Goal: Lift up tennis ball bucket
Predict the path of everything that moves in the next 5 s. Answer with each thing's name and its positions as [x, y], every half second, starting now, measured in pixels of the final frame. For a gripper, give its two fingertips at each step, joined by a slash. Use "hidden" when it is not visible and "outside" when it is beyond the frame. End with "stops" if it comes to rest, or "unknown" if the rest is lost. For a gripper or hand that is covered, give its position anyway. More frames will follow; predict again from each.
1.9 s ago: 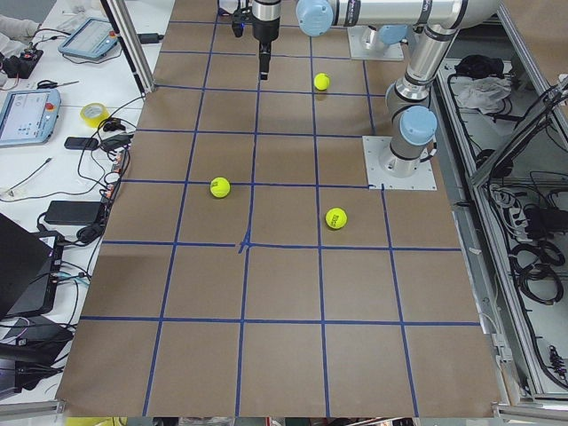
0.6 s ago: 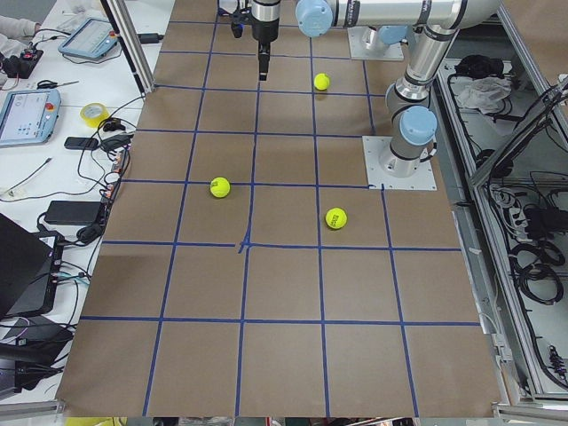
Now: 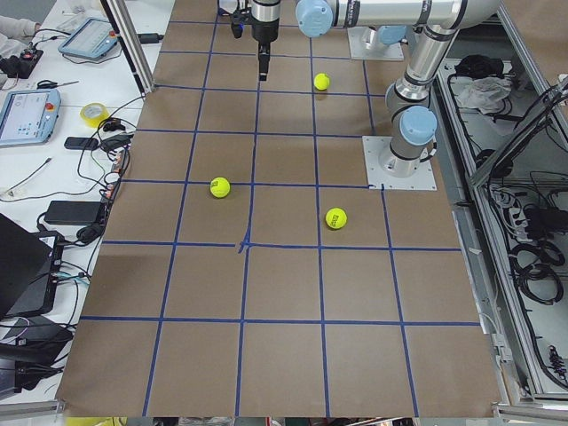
white and blue tennis ball can: hidden hidden hidden hidden hidden hidden hidden hidden [216, 16] [216, 34] [216, 59]
robot's left gripper: [263, 82]/[263, 64] [263, 82]/[263, 64] [263, 82]/[263, 64] [263, 82]/[263, 65] [263, 82]/[263, 64] [263, 82]/[263, 64] [263, 82]/[263, 64] [263, 82]/[263, 65] [262, 89]/[261, 71] [261, 96]/[258, 77] [261, 97]/[258, 78]
robot's right gripper: outside outside outside [236, 2]/outside [238, 11]/[240, 0] [240, 18]/[241, 7] [240, 17]/[241, 10] [236, 13]/[236, 5] [224, 22]/[224, 13] [221, 44]/[223, 35] [225, 71]/[218, 61]

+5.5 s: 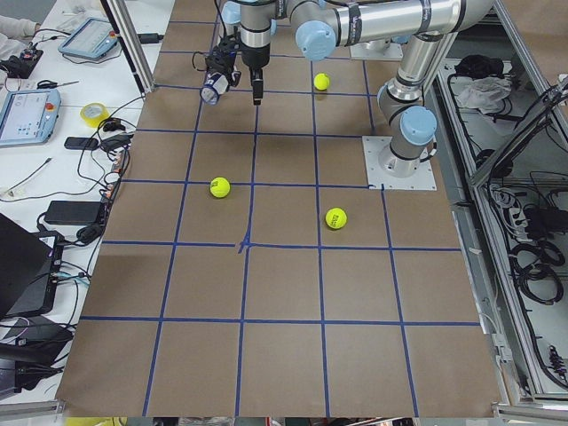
white and blue tennis ball can: [217, 85] [220, 91] [224, 96] [227, 100] [227, 100] [232, 100] [247, 101] [254, 101] stops
robot's left gripper: [258, 104]/[255, 85] [257, 110]/[255, 90] [257, 112]/[255, 91] [257, 113]/[255, 92] [251, 108]/[249, 86] [239, 112]/[238, 89] [235, 112]/[233, 87] [240, 110]/[238, 87] [246, 114]/[243, 91] [251, 118]/[247, 96] [256, 116]/[251, 95]
robot's right gripper: [227, 90]/[213, 82] [232, 102]/[216, 97] [235, 104]/[217, 101] [235, 101]/[215, 98] [231, 74]/[210, 69] [230, 17]/[209, 7] outside outside outside outside outside

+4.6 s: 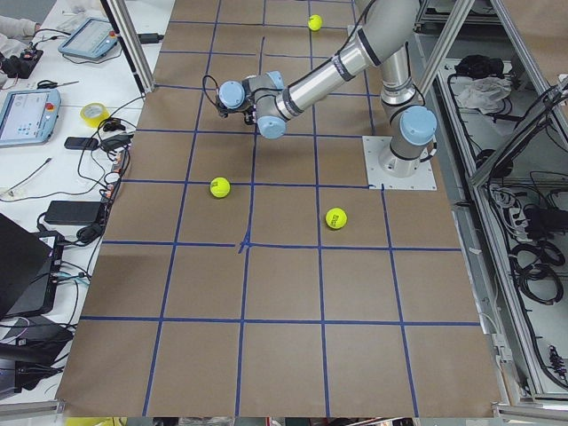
white and blue tennis ball can: [253, 101] [253, 101] [246, 96] [238, 91] [230, 88] [220, 87] [213, 88] [215, 90] [217, 93] stops
robot's left gripper: [251, 118]/[247, 96] [256, 116]/[251, 95] [257, 114]/[253, 99] [241, 97]/[241, 97] [223, 85]/[223, 85] [217, 78]/[217, 78] [212, 74]/[212, 74] [216, 79]/[216, 79] [218, 83]/[219, 77] [221, 80]/[222, 63] [225, 64]/[227, 46]

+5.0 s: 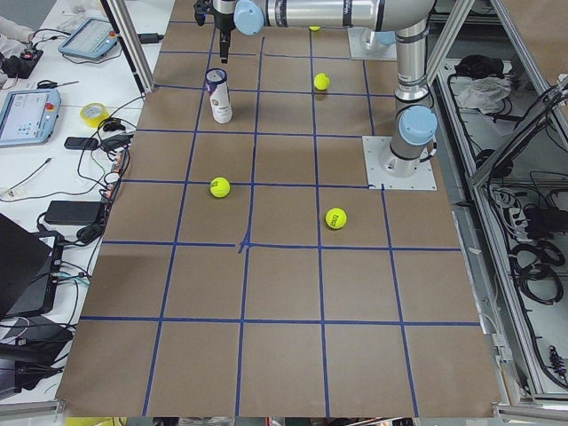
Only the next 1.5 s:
robot's left gripper: [225, 64]/[226, 47] [235, 62]/[236, 45] [245, 76]/[248, 58] [255, 82]/[257, 64]

